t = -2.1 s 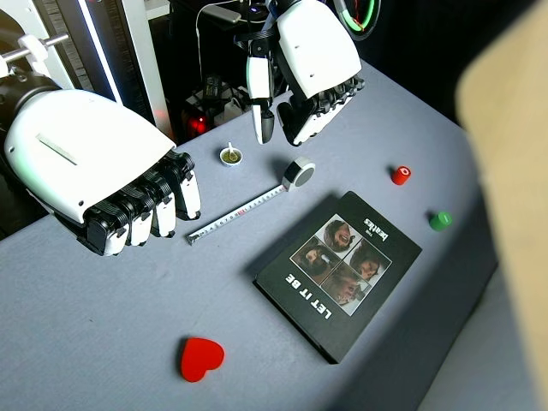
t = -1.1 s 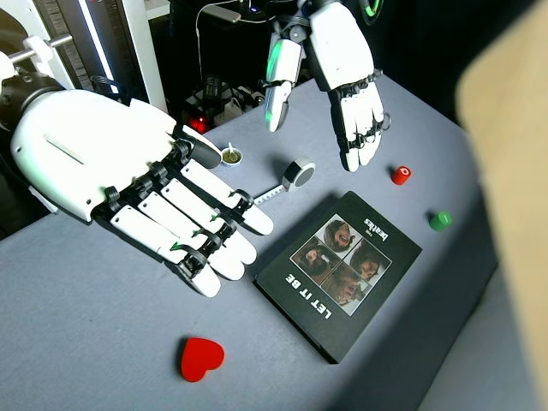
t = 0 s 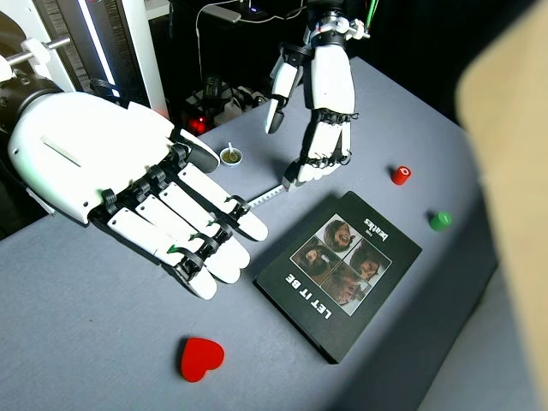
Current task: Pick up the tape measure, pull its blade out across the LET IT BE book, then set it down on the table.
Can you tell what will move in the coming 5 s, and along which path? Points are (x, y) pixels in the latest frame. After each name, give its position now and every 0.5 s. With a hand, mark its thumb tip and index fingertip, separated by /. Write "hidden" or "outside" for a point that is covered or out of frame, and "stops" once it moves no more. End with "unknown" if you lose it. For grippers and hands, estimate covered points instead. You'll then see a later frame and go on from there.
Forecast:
white tape measure: (299, 174) (299, 174) (299, 174) (299, 174) (299, 174) (299, 174) (299, 174) (302, 173) (310, 170) (327, 167) (380, 163)
left robot hand: (214, 166)/(262, 234) (214, 164)/(262, 232) (214, 163)/(262, 230) (214, 162)/(263, 229) (214, 162)/(263, 229) (215, 162)/(264, 228) (215, 162)/(265, 227) (214, 167)/(264, 228) (211, 182)/(259, 232) (213, 197)/(258, 236) (235, 214)/(272, 245)
right robot hand: (271, 130)/(289, 181) (279, 137)/(306, 180) (288, 143)/(323, 180) (289, 148)/(326, 181) (285, 151)/(319, 184) (285, 156)/(317, 187) (291, 162)/(321, 191) (297, 161)/(321, 188) (306, 158)/(324, 182) (324, 153)/(338, 177) (376, 144)/(394, 174)

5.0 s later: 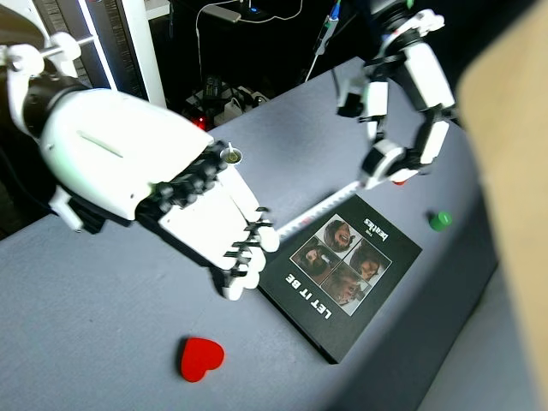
white tape measure: (380, 163) (399, 158) stops
left robot hand: (235, 214)/(272, 245) (296, 231)/(334, 255) (336, 223)/(374, 234) (345, 222)/(379, 227) (345, 225)/(375, 227) (334, 234)/(364, 236) (330, 241)/(355, 241) (330, 242)/(352, 243) (331, 241)/(350, 242) (332, 242)/(348, 243) (333, 242)/(346, 245)
right robot hand: (376, 144)/(394, 174) (393, 143)/(411, 168) (392, 144)/(415, 166) (390, 146)/(413, 167) stops

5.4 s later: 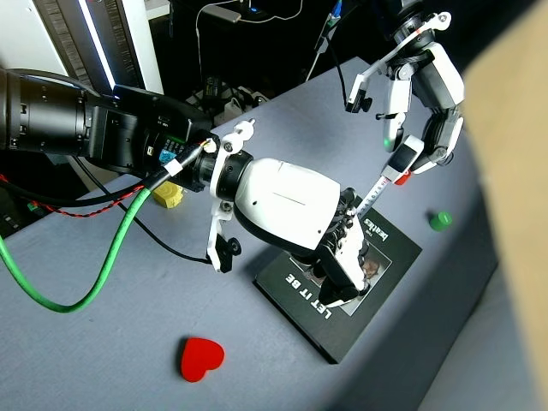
white tape measure: (402, 158) (398, 159) (397, 159) (398, 159) (399, 159) (400, 159) (402, 159) (407, 158) (408, 158) (416, 158) (420, 160)
left robot hand: (334, 242)/(344, 246) (326, 255)/(337, 259) (302, 284)/(313, 289) (282, 309)/(294, 315) (264, 333)/(276, 340) (249, 352)/(262, 359) (250, 352)/(263, 359) (261, 328)/(291, 349) (270, 270)/(356, 334) (278, 219)/(365, 268) (282, 188)/(371, 229)
right robot hand: (390, 149)/(414, 169) (387, 150)/(409, 170) (386, 150)/(409, 170) (387, 150)/(409, 171) (387, 150)/(410, 171) (388, 150)/(411, 171) (390, 150)/(413, 171) (395, 148)/(419, 169) (396, 149)/(419, 169) (404, 147)/(428, 167) (409, 148)/(431, 168)

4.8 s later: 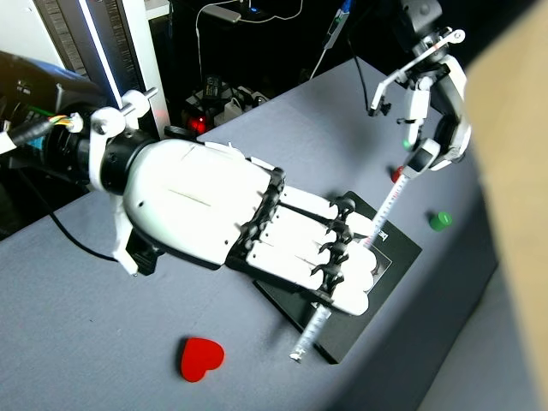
white tape measure: (421, 158) (418, 162) (415, 165) (412, 166) (410, 168) (409, 171) (410, 175) (410, 178) stops
right robot hand: (409, 146)/(432, 166) (408, 151)/(429, 170) (406, 154)/(426, 172) (404, 156)/(423, 174) (402, 158)/(420, 176) (401, 162)/(419, 179) (401, 166)/(419, 183) (402, 168)/(420, 186) stops

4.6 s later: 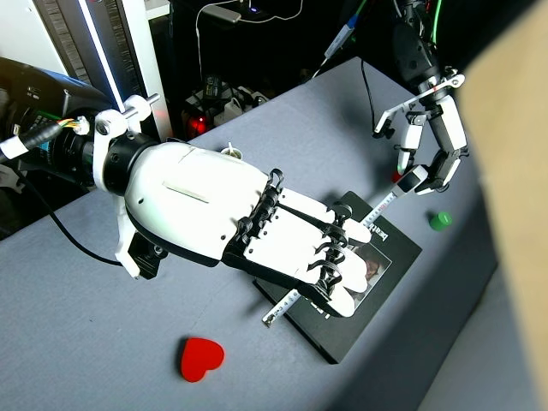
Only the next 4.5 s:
white tape measure: (409, 181) (409, 182) (402, 176) (380, 156) (351, 146) (328, 161) (340, 163) (346, 175) (350, 180) (350, 180)
left robot hand: (274, 190)/(366, 236) (274, 190)/(364, 235) (289, 187)/(375, 231) (286, 195)/(372, 253) (284, 197)/(369, 261) (282, 198)/(366, 265) (283, 200)/(366, 264) (283, 200)/(366, 264) (273, 197)/(345, 266) (271, 210)/(293, 272)
right robot hand: (402, 171)/(419, 190) (402, 170)/(419, 190) (394, 167)/(413, 186) (375, 143)/(391, 166) (347, 133)/(361, 156) (322, 150)/(338, 171) (333, 154)/(350, 171) (344, 162)/(369, 183) (366, 148)/(431, 178) (357, 119)/(401, 166)

